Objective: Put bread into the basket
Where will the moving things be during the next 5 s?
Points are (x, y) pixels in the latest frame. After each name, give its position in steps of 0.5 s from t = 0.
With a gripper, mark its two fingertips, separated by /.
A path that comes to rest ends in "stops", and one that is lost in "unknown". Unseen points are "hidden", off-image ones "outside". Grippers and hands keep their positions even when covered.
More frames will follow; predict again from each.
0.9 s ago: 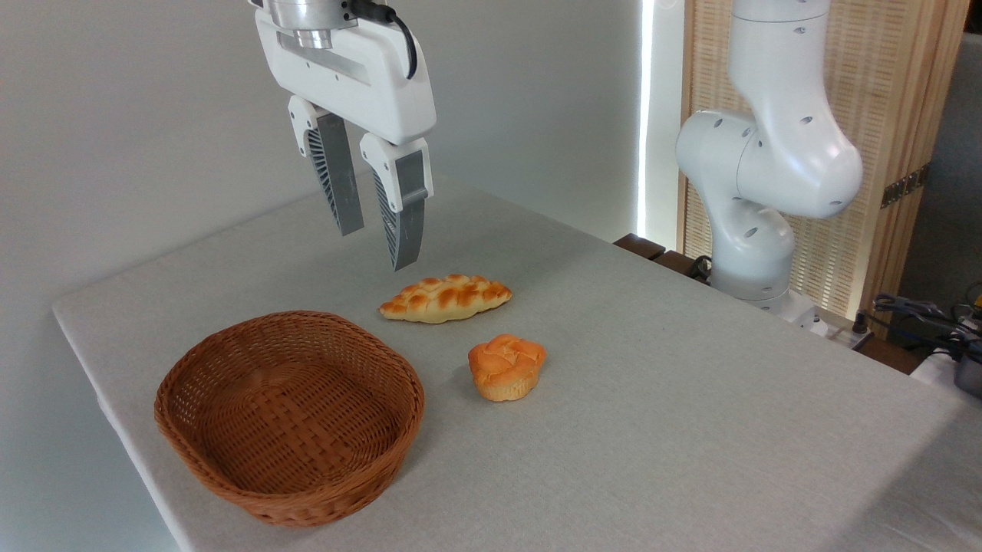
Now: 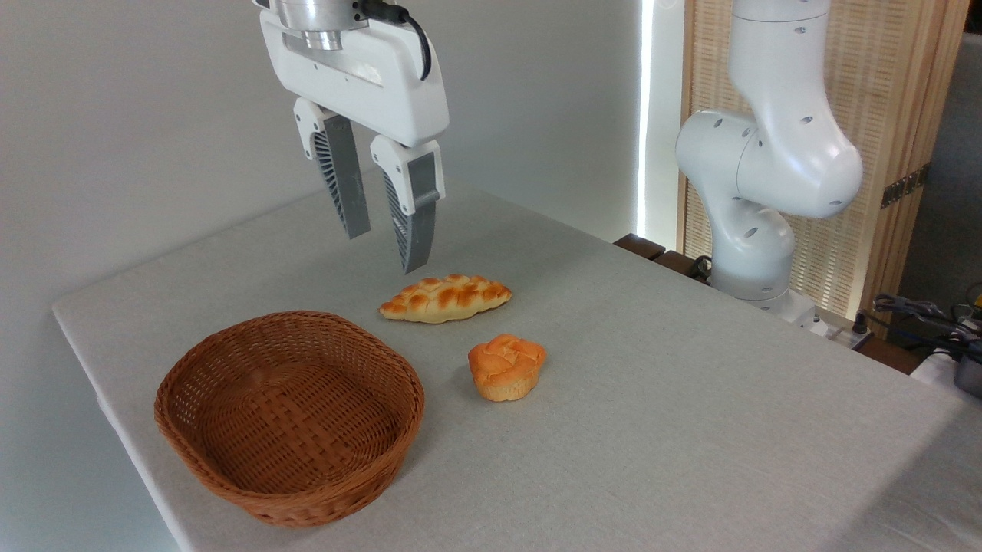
orange muffin-shaped bread: (506, 368) (506, 368) (506, 368) (506, 368) (506, 368) (506, 368) (504, 367) (474, 359) (437, 349) (400, 339) (375, 368)
white gripper with gray fingers: (361, 235)/(414, 270) (443, 255)/(500, 287) (457, 274)/(510, 308) (464, 291)/(516, 325) (466, 313)/(517, 349) (476, 338)/(527, 373) (479, 346)/(526, 381) (453, 341)/(492, 370) (421, 334)/(451, 355) (389, 327)/(410, 340) (367, 333)/(391, 354)

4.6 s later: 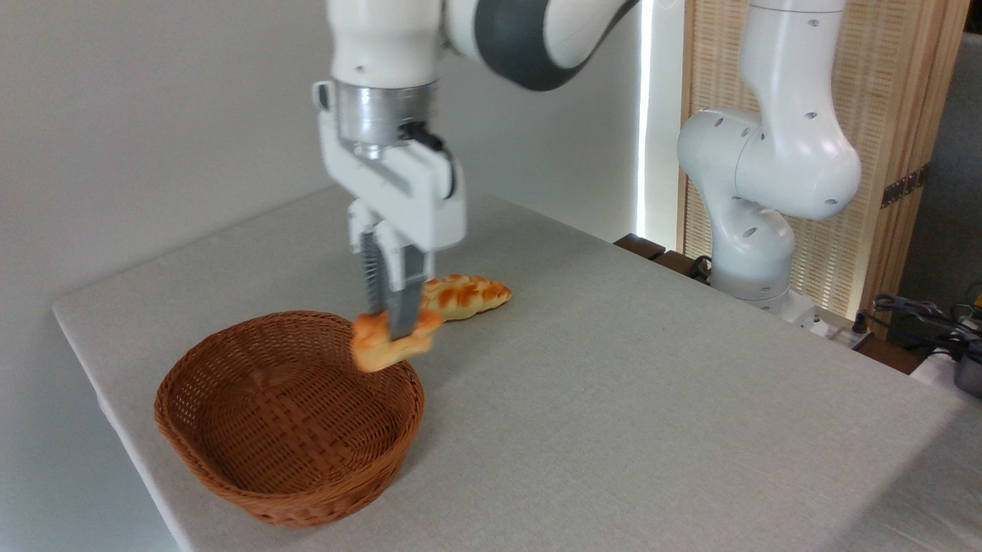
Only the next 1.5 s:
orange muffin-shaped bread: (393, 337) (371, 376) (349, 414) (327, 452)
white gripper with gray fingers: (382, 325)/(402, 337) (363, 335)/(389, 358) (344, 345)/(375, 379) (325, 354)/(362, 400)

